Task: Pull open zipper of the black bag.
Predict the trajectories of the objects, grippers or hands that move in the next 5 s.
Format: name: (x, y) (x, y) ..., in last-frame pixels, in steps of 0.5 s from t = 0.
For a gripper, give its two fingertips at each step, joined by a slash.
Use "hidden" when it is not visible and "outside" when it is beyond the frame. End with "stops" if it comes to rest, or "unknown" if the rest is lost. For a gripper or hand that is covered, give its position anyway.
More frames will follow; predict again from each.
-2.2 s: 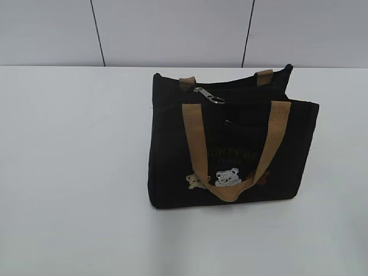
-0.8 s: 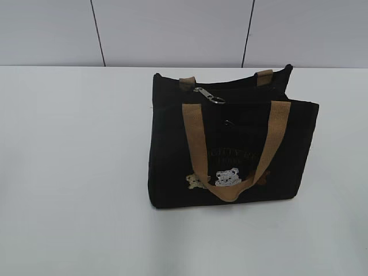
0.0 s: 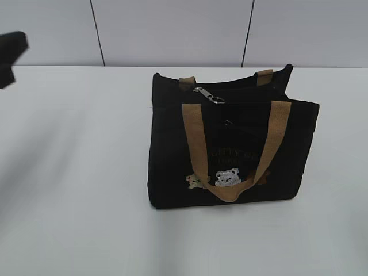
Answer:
robot's left gripper: outside/(19, 36) (114, 90)/(122, 104) (161, 89)/(164, 103) (167, 98)/(168, 103) (168, 98)/(168, 99) stops
robot's right gripper: outside outside outside outside outside outside outside (242, 82)/(262, 72) (201, 86)/(222, 82) (200, 98)/(222, 96) (203, 104)/(225, 100)

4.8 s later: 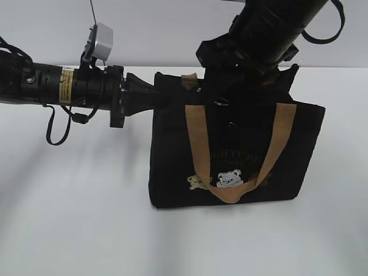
robot's left gripper: (170, 99)/(170, 100) (170, 99)/(170, 100) (170, 99)/(170, 100) (170, 99)/(170, 100) (170, 99)/(170, 100) (171, 99)/(171, 100) (171, 99)/(171, 99) (171, 97)/(171, 98) (168, 82)/(172, 92) (80, 22)/(98, 22) (26, 71)/(42, 59)
robot's right gripper: (204, 101)/(225, 97) (201, 108)/(223, 104) (206, 112)/(219, 110) (209, 109)/(222, 107) (228, 105)/(240, 103) (261, 88)/(274, 86) (309, 75)/(323, 75) (302, 74)/(318, 75) (300, 68)/(326, 69) (326, 32)/(354, 34) (340, 15)/(367, 18)

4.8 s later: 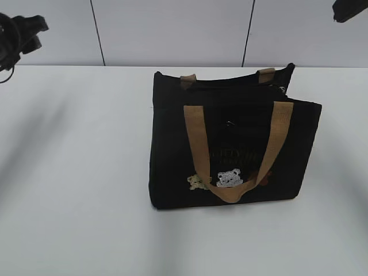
robot's left gripper: (16, 51)/(35, 43) (66, 58)/(75, 41) (49, 66)/(65, 58) (41, 62)/(57, 54) (42, 62)/(58, 54) (42, 62)/(58, 54) (42, 62)/(58, 54) (41, 61)/(58, 54) (33, 59)/(51, 53) (16, 46)/(35, 46) (13, 46)/(32, 46)
robot's right gripper: (341, 16)/outside (334, 14)/(362, 17) (334, 14)/(361, 17) outside outside outside stops

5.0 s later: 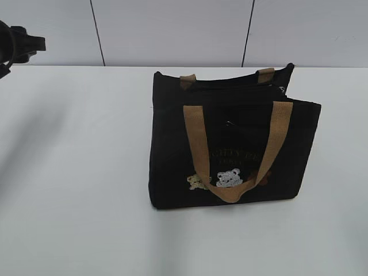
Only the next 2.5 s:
robot's left gripper: (13, 46)/(32, 46) outside outside outside stops

